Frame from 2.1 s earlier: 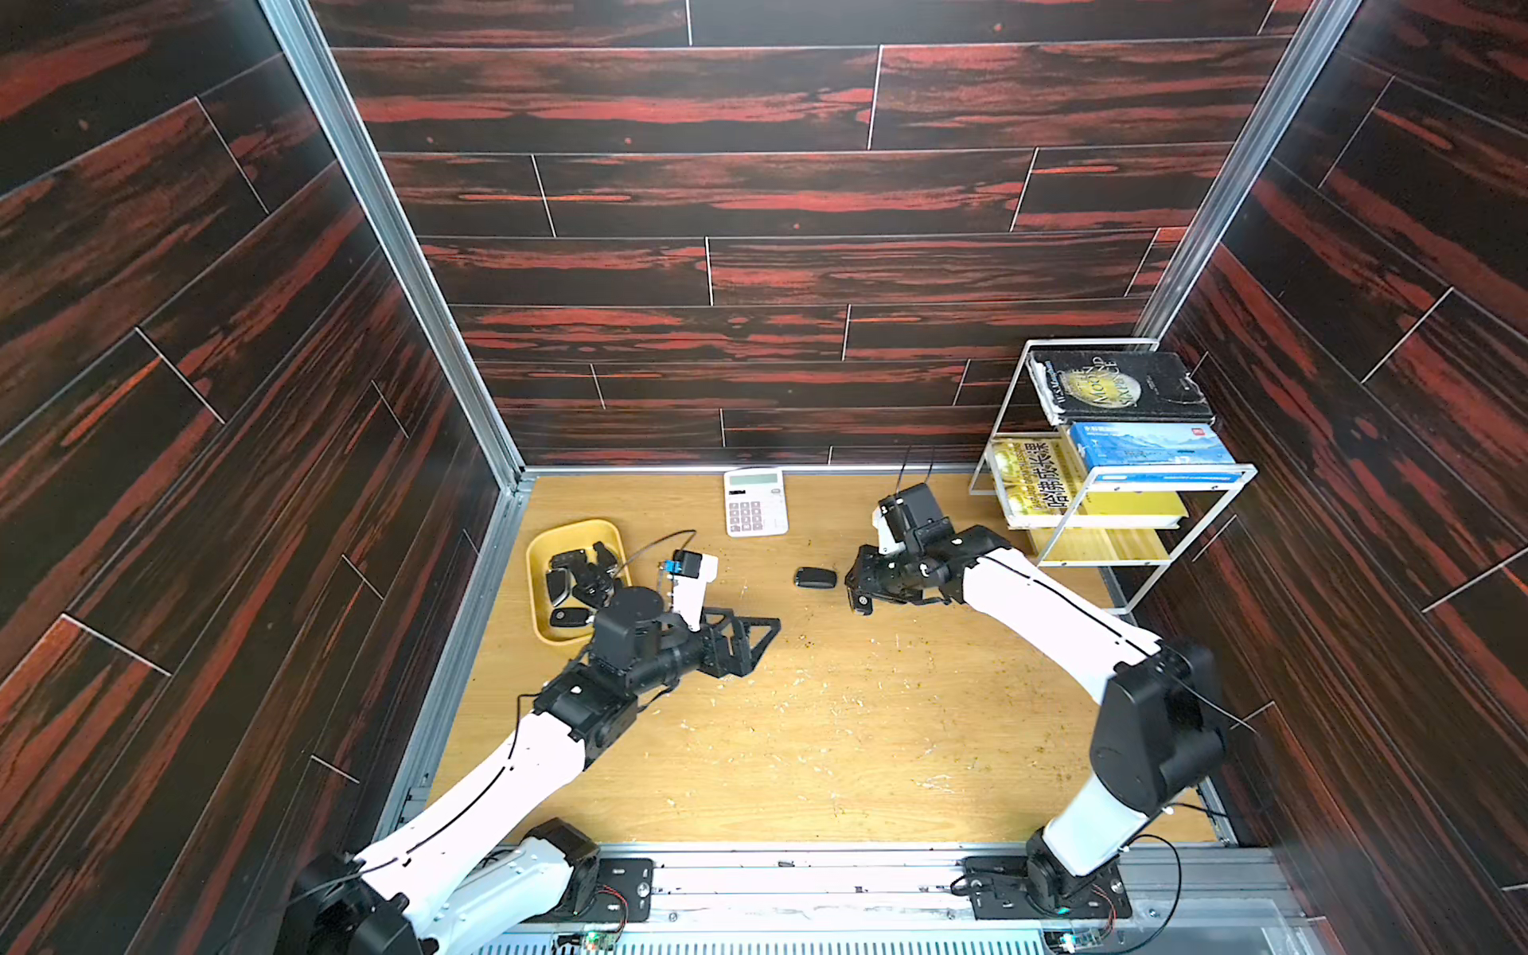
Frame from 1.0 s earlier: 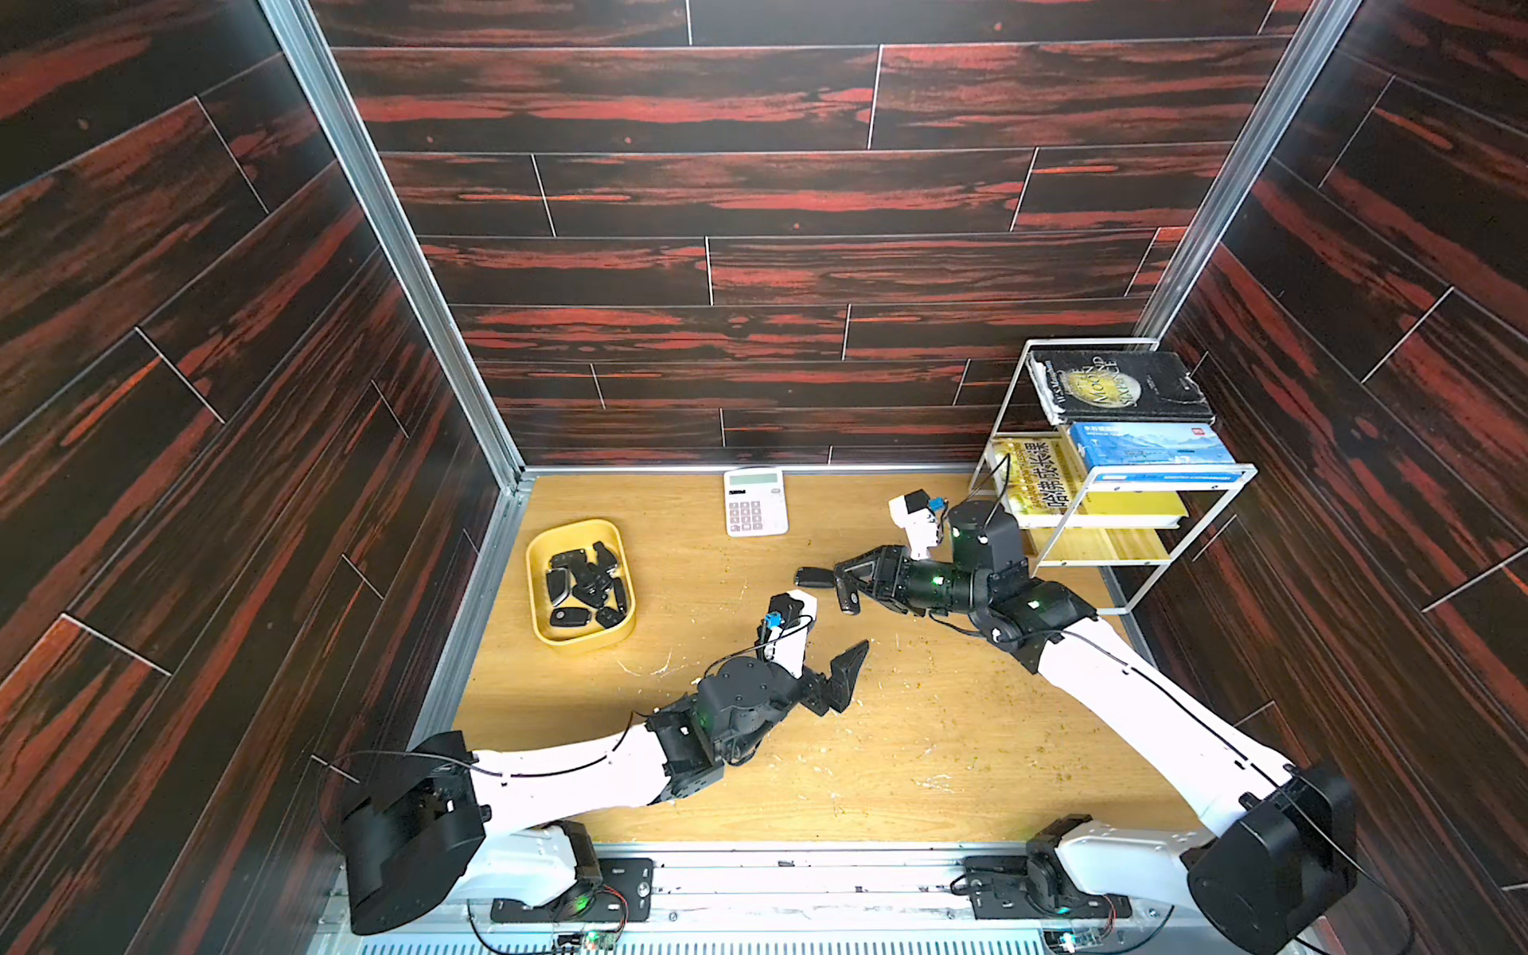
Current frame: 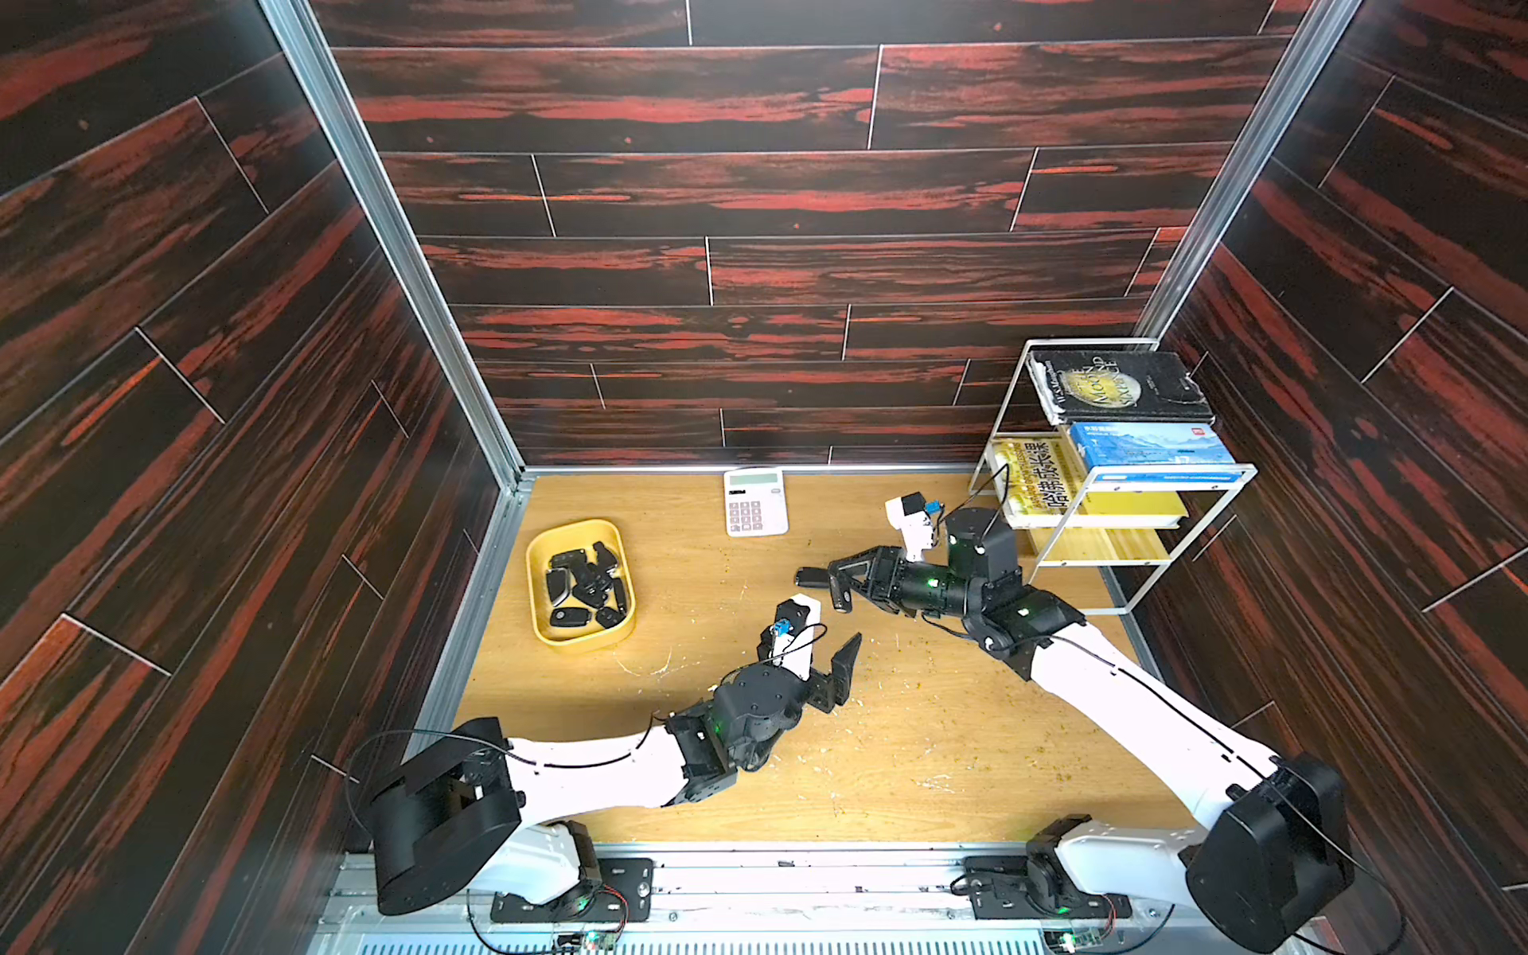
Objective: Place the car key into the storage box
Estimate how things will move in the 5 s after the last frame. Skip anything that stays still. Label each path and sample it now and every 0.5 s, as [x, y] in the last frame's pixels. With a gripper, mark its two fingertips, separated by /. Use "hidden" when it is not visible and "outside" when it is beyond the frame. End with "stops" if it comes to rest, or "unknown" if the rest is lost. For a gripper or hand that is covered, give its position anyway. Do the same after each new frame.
black car key: [843, 594] [840, 599] [838, 599] [835, 599] [833, 599] [831, 599] [826, 597] [819, 595] [809, 590] [702, 567] [597, 554]
robot's left gripper: [814, 617]/[860, 638] [821, 603]/[859, 615] [826, 603]/[853, 611] [831, 604]/[855, 611] [830, 604]/[855, 611] [825, 601]/[844, 607] [823, 600]/[835, 604] [830, 603]/[843, 607] [810, 596]/[822, 599] [748, 587]/[760, 588] [600, 569]/[613, 565]
robot's right gripper: [829, 569]/[839, 576] [829, 578]/[838, 586] [826, 575]/[833, 582] [822, 577]/[830, 584] [821, 578]/[829, 585] [817, 578]/[825, 584] [817, 574]/[825, 580] [803, 587]/[818, 599] [797, 574]/[814, 586] [823, 529]/[840, 543] [849, 531]/[864, 548]

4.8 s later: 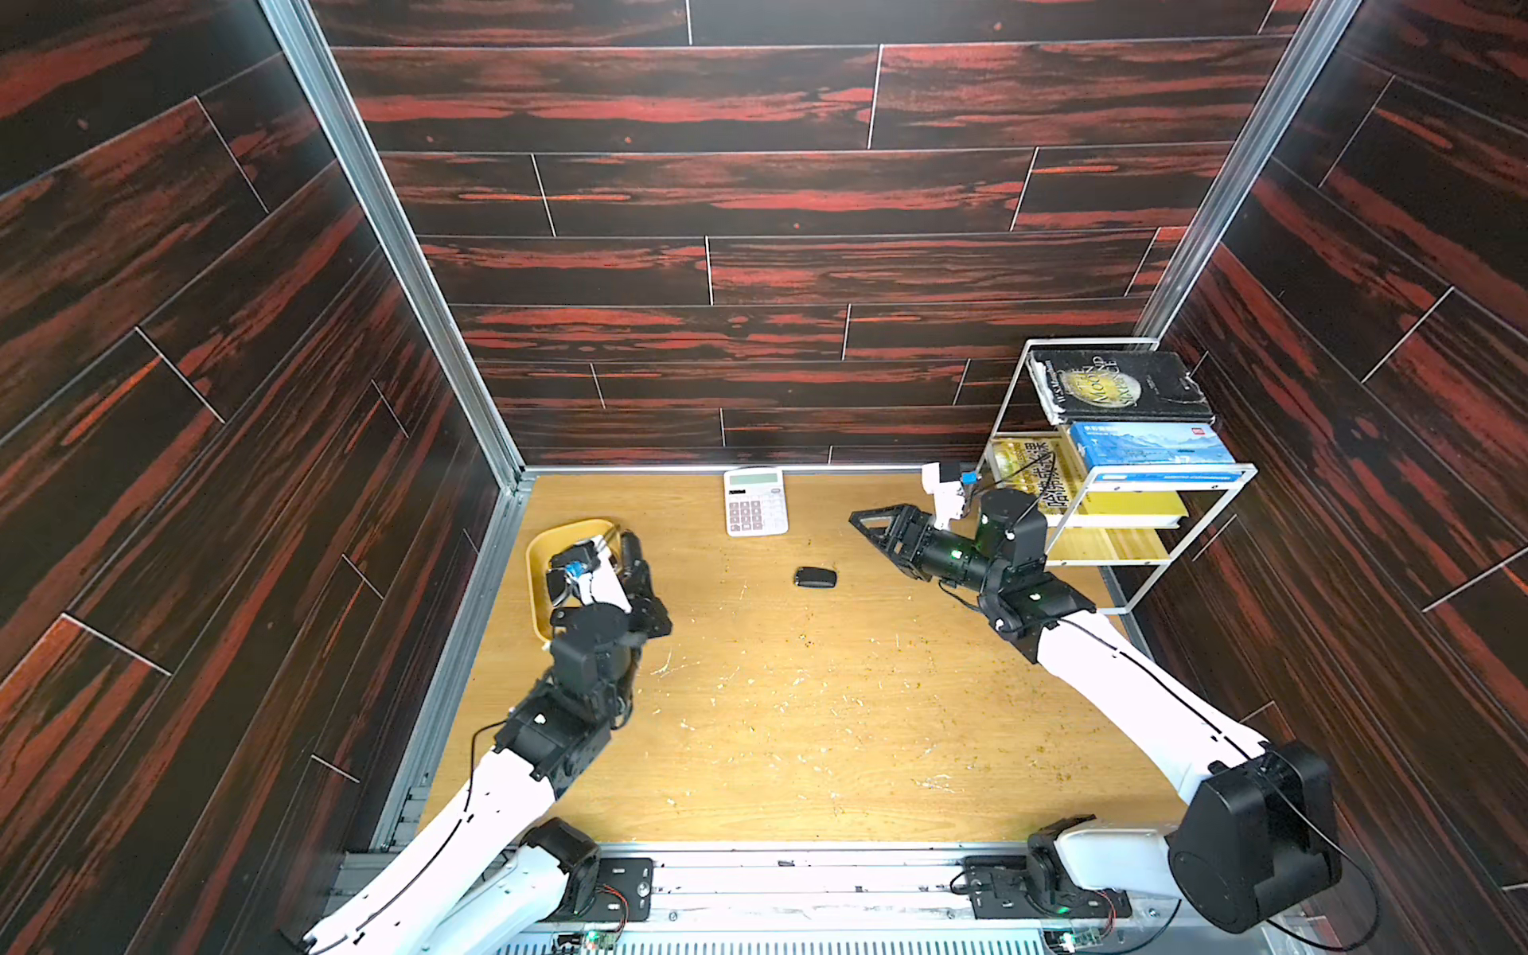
black car key: [630, 552] [598, 557] [599, 561] stops
robot's left gripper: [632, 569]/[645, 566] [584, 581]/[595, 576] [577, 583]/[588, 579] [575, 574]/[586, 571] [577, 566]/[587, 563] [569, 576]/[614, 563] [556, 560]/[610, 539] [584, 531]/[627, 500] [594, 517]/[632, 485] stops
robot's right gripper: [851, 518]/[867, 534] [849, 537]/[864, 553] [839, 570]/[851, 585] [835, 590]/[854, 600] [831, 597]/[851, 606] [831, 601]/[851, 610] [829, 591]/[857, 599] [809, 557]/[847, 560] [797, 551]/[849, 552] [787, 574]/[840, 579] [788, 584]/[839, 588]

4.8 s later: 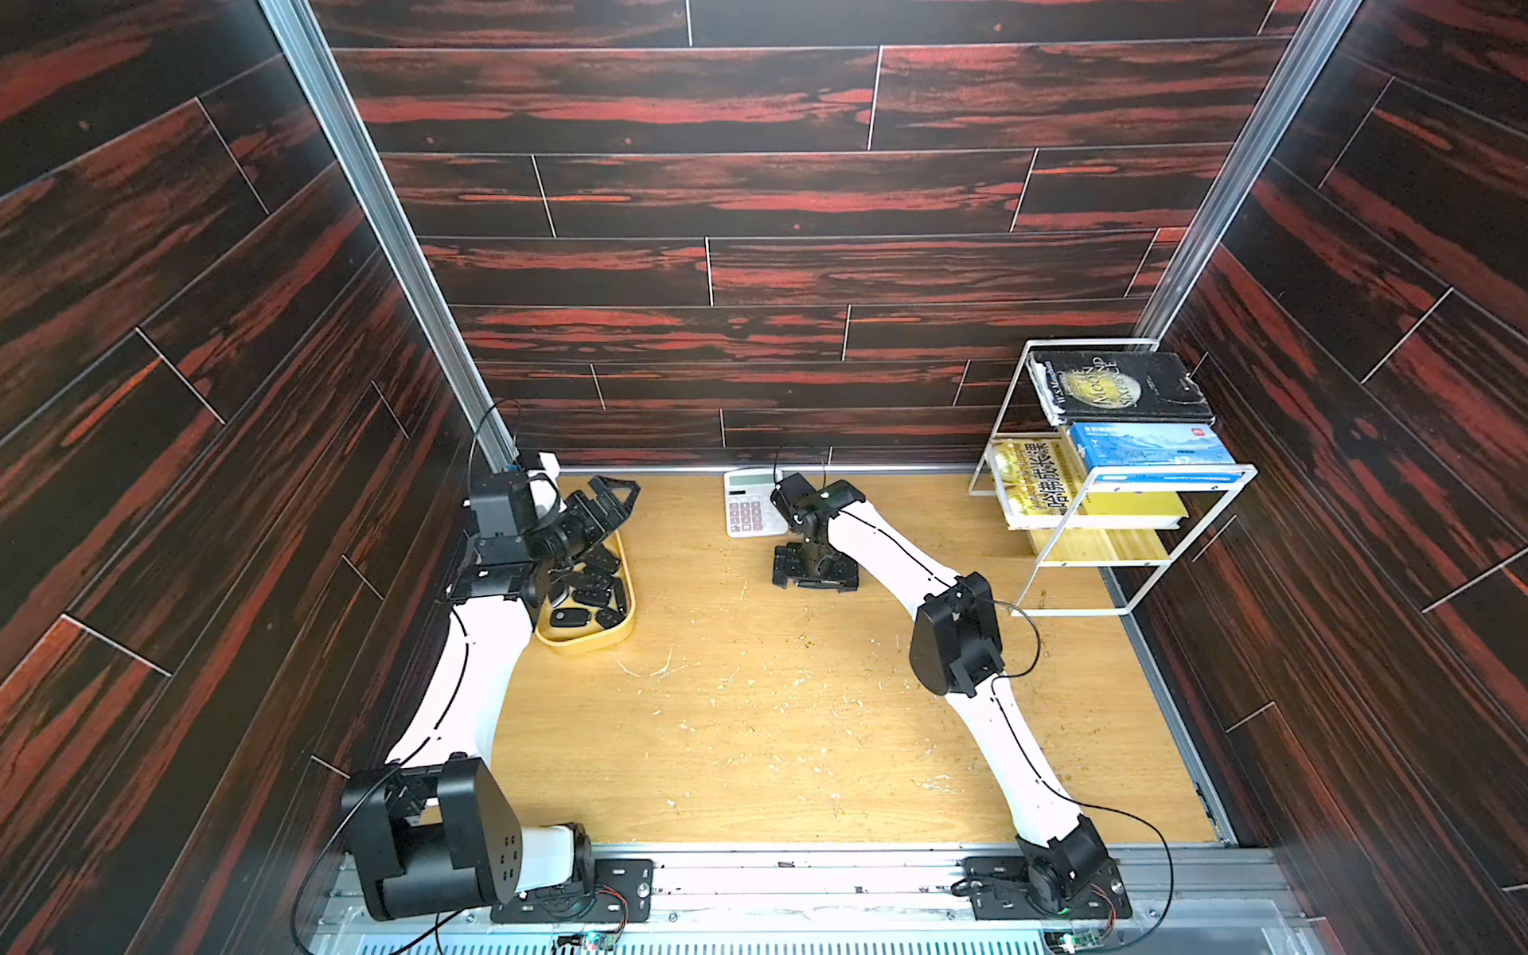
black car key: [817, 578] [817, 578] [817, 578] [817, 578] [818, 578] [819, 559] [808, 552] [785, 563] [773, 552] stops
robot's left gripper: [601, 519]/[635, 486] [603, 516]/[636, 484] [603, 517]/[636, 484] [604, 516]/[636, 484] [662, 519]/[698, 499] [699, 574]/[738, 557] [731, 579]/[770, 579] [761, 568]/[803, 582] [763, 556]/[805, 567] [770, 551]/[807, 561] [787, 543]/[795, 545]
robot's right gripper: [788, 584]/[840, 588] [790, 580]/[842, 585] [794, 579]/[843, 584] [799, 579]/[840, 583] [798, 582]/[839, 586] [791, 553]/[834, 558] [779, 548]/[823, 555] [762, 561]/[802, 573] [752, 541]/[789, 555] stops

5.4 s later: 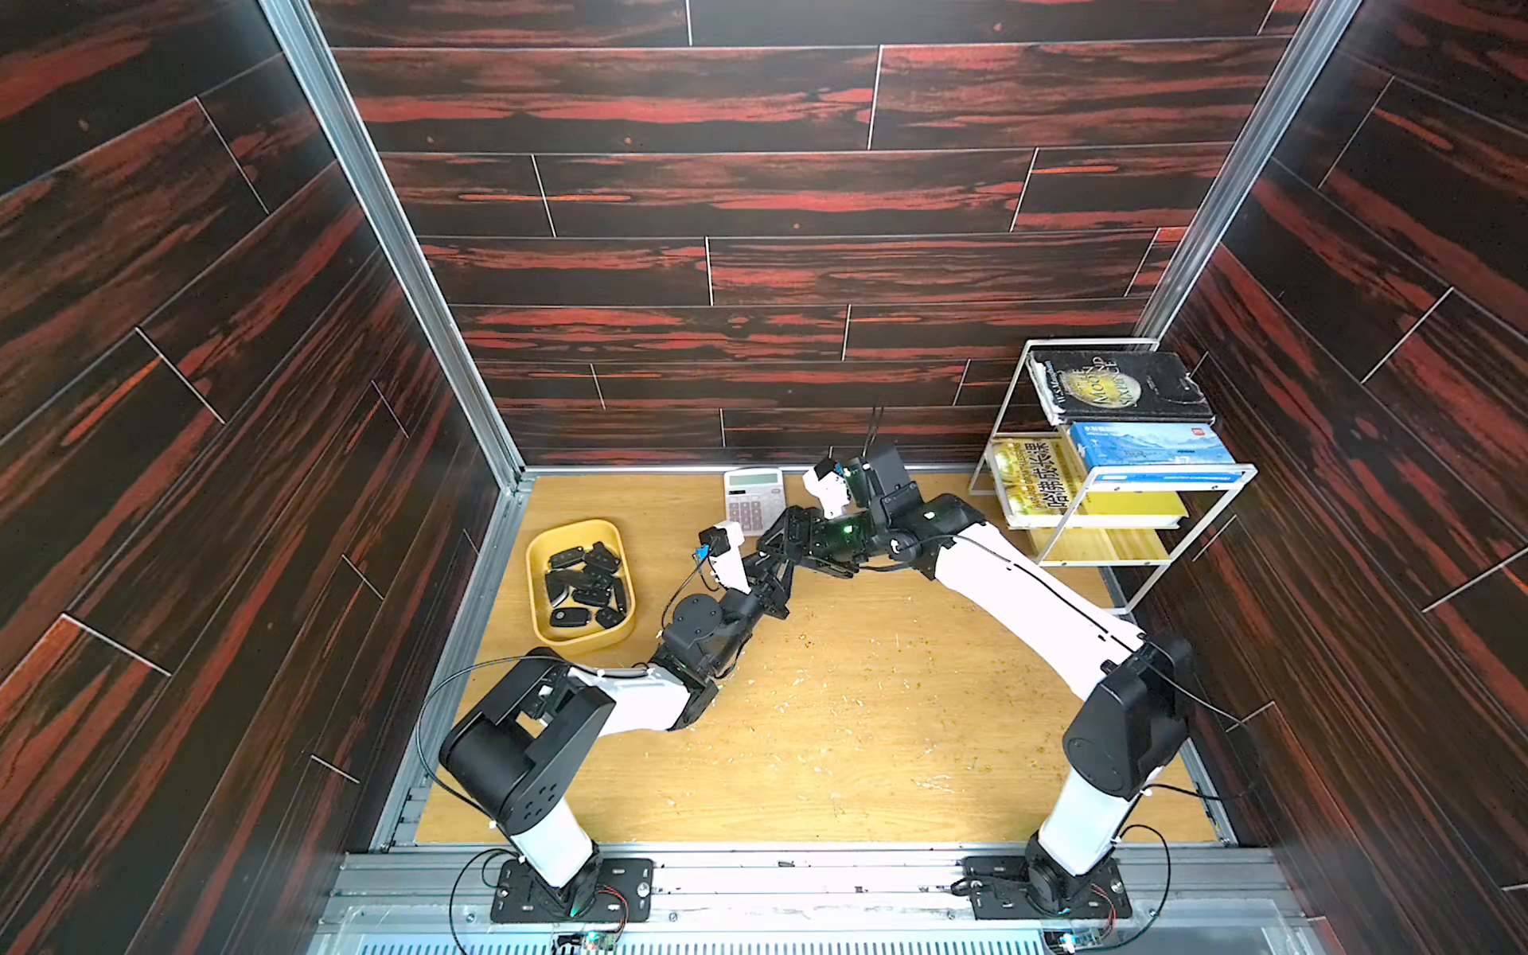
black car key: [778, 547] [778, 549] [719, 551] [623, 561] [590, 588] [568, 608] stops
robot's left gripper: [788, 544]/[797, 546] [789, 551]/[798, 553] [726, 560]/[737, 561] [609, 572]/[621, 569] [590, 618]/[601, 614] [569, 619]/[580, 614] [565, 628]/[577, 623] [549, 633]/[601, 610] [554, 612]/[605, 586] [507, 566]/[564, 532] [533, 579]/[591, 561]
robot's right gripper: [758, 545]/[796, 560] [749, 541]/[793, 560] [759, 525]/[800, 544] [778, 568]/[818, 581] [791, 620]/[831, 630] [792, 629]/[830, 639] [793, 639]/[831, 648] [792, 639]/[830, 647] [792, 639]/[830, 647] [804, 617]/[847, 615] [848, 562]/[904, 548]

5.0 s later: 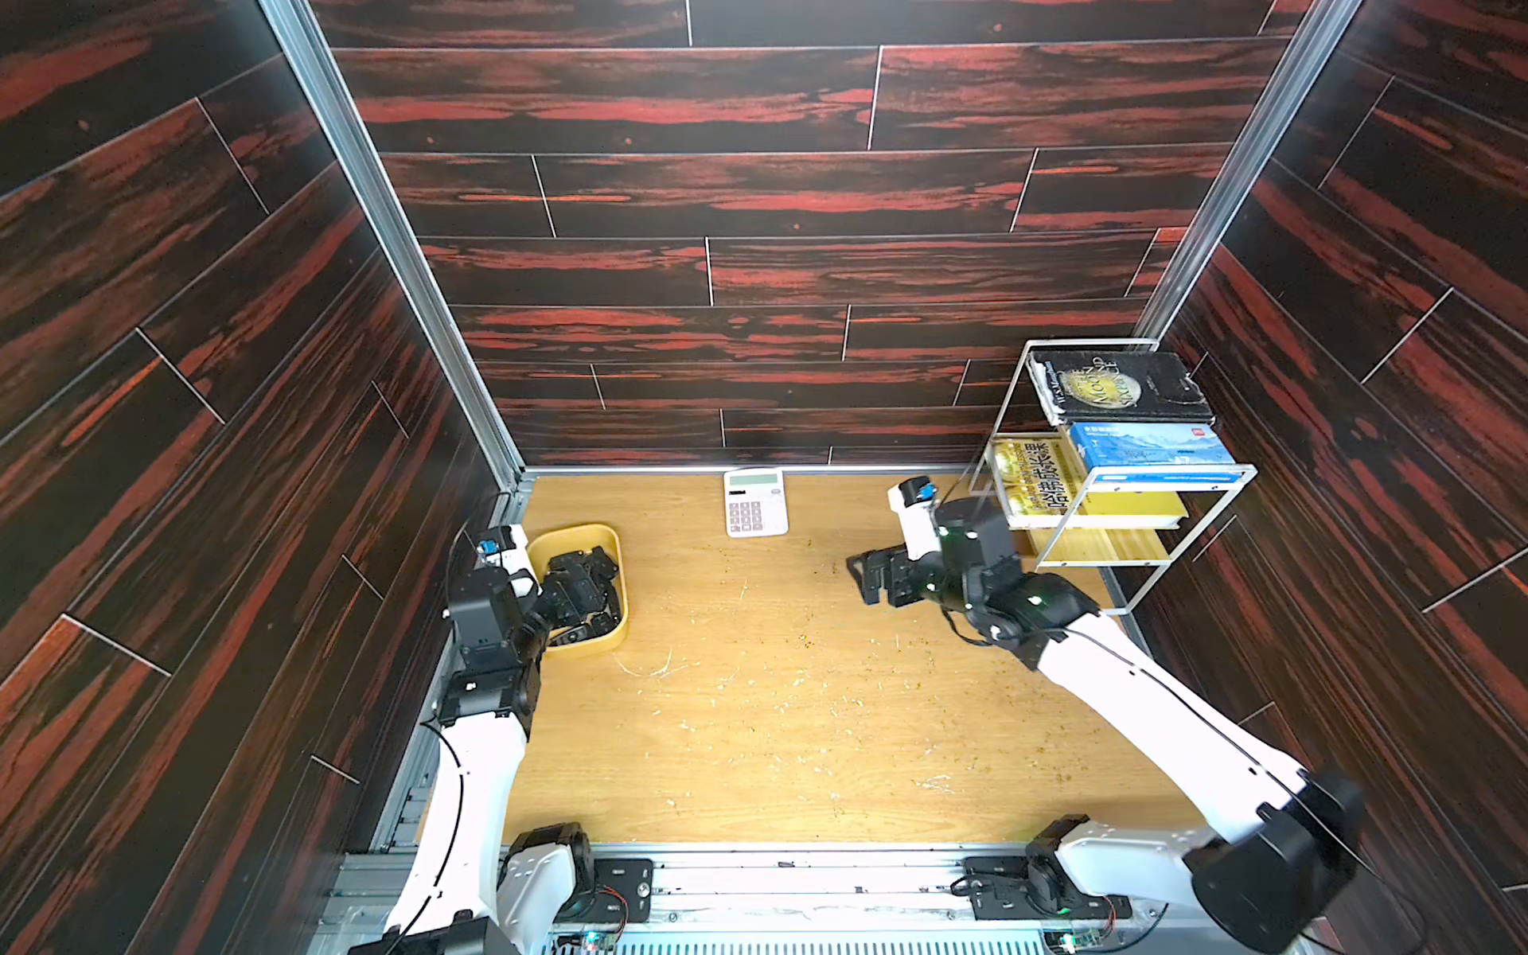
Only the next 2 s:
robot's left gripper: [533, 579]/[591, 561] [543, 617]/[597, 599] [548, 609]/[602, 595] [554, 600]/[608, 589] [560, 600]/[614, 589]
robot's right gripper: [848, 562]/[904, 548] [926, 558]/[995, 537] [940, 611]/[1005, 603] [967, 613]/[1029, 615] [973, 586]/[1037, 593]

